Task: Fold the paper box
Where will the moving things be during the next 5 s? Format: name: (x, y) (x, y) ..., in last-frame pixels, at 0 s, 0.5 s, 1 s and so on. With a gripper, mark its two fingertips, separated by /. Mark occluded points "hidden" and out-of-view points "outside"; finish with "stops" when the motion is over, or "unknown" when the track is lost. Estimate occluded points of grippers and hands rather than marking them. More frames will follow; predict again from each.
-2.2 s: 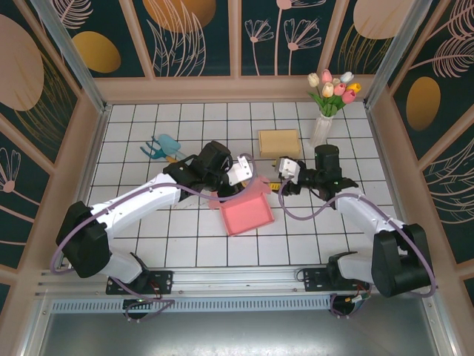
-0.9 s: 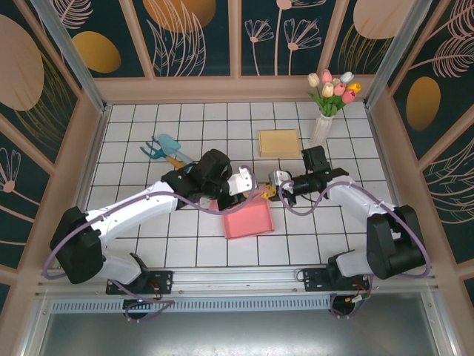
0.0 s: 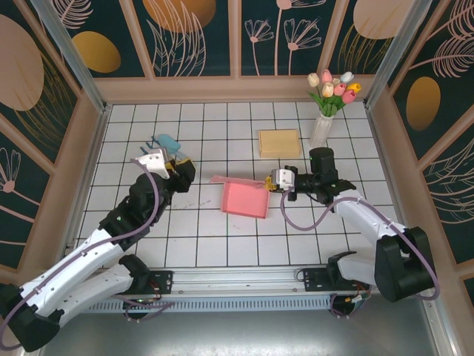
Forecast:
pink paper box: (244, 197) (244, 197) (244, 198) (244, 200) (241, 203) (238, 205) (240, 205) (240, 205) (240, 205) (238, 206) (236, 207)
robot's left gripper: (175, 161)/(189, 160) (185, 162)/(198, 152) (198, 172)/(207, 162) (213, 182)/(222, 173) (219, 185)/(227, 177) (216, 191)/(221, 186) (212, 190)/(217, 186) (203, 198)/(208, 194) (198, 198)/(202, 193) (188, 200)/(197, 196) (196, 212)/(205, 210)
robot's right gripper: (264, 184)/(264, 184) (263, 184)/(263, 184) (262, 184)/(262, 184) (262, 183)/(262, 183) (260, 186)/(260, 185) (260, 198)/(260, 194) (268, 205)/(267, 191) (263, 188)/(268, 175) (249, 185)/(261, 180) (240, 203)/(252, 198) (236, 203)/(249, 197)

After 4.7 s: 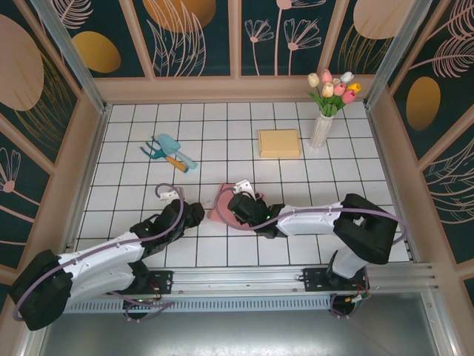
robot's left gripper: (191, 210)/(200, 207) (200, 213)/(209, 211) (202, 205)/(212, 203) (205, 206)/(225, 203) (210, 209)/(231, 205) (212, 210)/(233, 205) (214, 213)/(234, 206) (214, 216)/(233, 206) (213, 218)/(230, 207) (207, 215)/(225, 200) (203, 225)/(222, 206)
robot's right gripper: (238, 205)/(250, 199) (236, 203)/(249, 197) (247, 203)/(262, 198) (266, 208)/(285, 207) (263, 212)/(280, 210) (257, 215)/(274, 213) (256, 215)/(272, 213) (250, 214)/(266, 212) (244, 213)/(260, 211) stops

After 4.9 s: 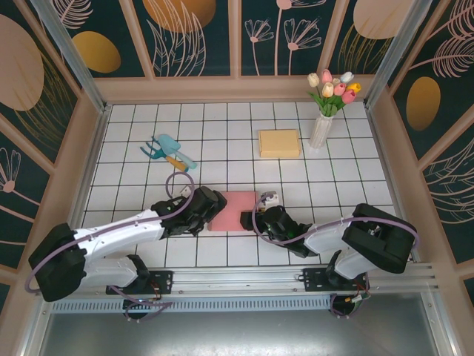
robot's left gripper: (202, 221)/(221, 202) (207, 231)/(225, 212) (209, 229)/(227, 211) (201, 220)/(220, 201) (205, 226)/(225, 209) (212, 225)/(228, 211) (211, 225)/(227, 211) (212, 224)/(226, 211) (210, 224)/(227, 207) stops

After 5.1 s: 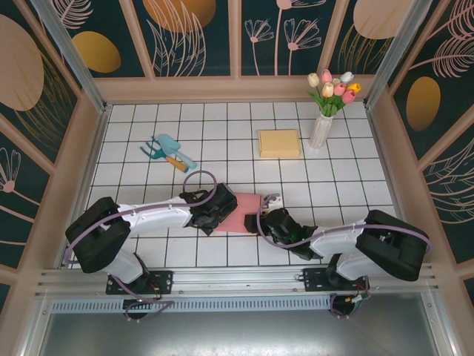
robot's right gripper: (248, 215)/(263, 213) (249, 215)/(265, 213) (253, 217)/(267, 214) (255, 226)/(268, 223) (251, 232)/(263, 229) (252, 232)/(263, 229) (253, 231)/(264, 228) (256, 231)/(266, 228) (257, 230)/(266, 227) (255, 228)/(264, 225) (253, 232)/(264, 229)

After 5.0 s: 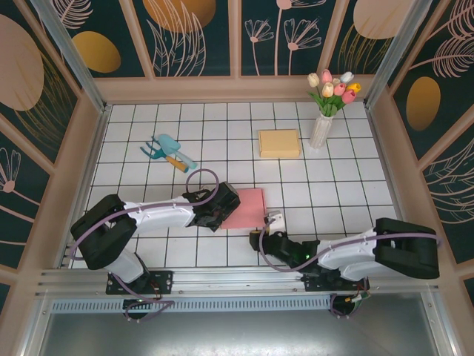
pink paper box: (243, 208) (244, 208) (244, 207) (246, 205) (245, 203) (242, 201) stops
robot's left gripper: (219, 220)/(233, 204) (220, 219)/(234, 204) (220, 219)/(234, 203) (222, 215)/(237, 201) (220, 210)/(237, 196) (210, 207)/(229, 189) (215, 211)/(234, 194) (215, 212)/(233, 197) stops
robot's right gripper: (253, 232)/(264, 229) (259, 227)/(271, 224) (264, 215)/(279, 213) (263, 202)/(276, 201) (259, 205)/(269, 205) (256, 206)/(266, 206) (255, 206)/(265, 206) (254, 206)/(265, 206) (254, 205)/(265, 205) (253, 208)/(264, 207) (253, 212)/(265, 211)

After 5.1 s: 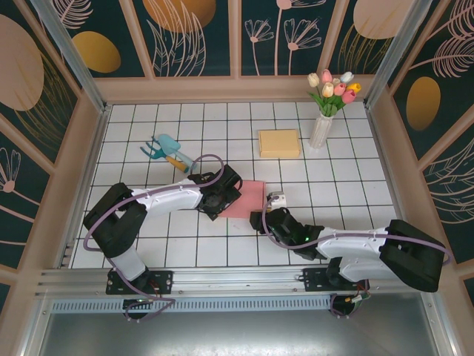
robot's right gripper: (253, 212)/(265, 211) (255, 215)/(267, 213) (253, 217)/(264, 215) (254, 217)/(264, 216) (255, 218)/(264, 217) (255, 218)/(264, 216) (257, 217)/(267, 215) (255, 215)/(266, 213) (266, 207)/(279, 207) (257, 210)/(269, 209) (255, 210)/(265, 209)

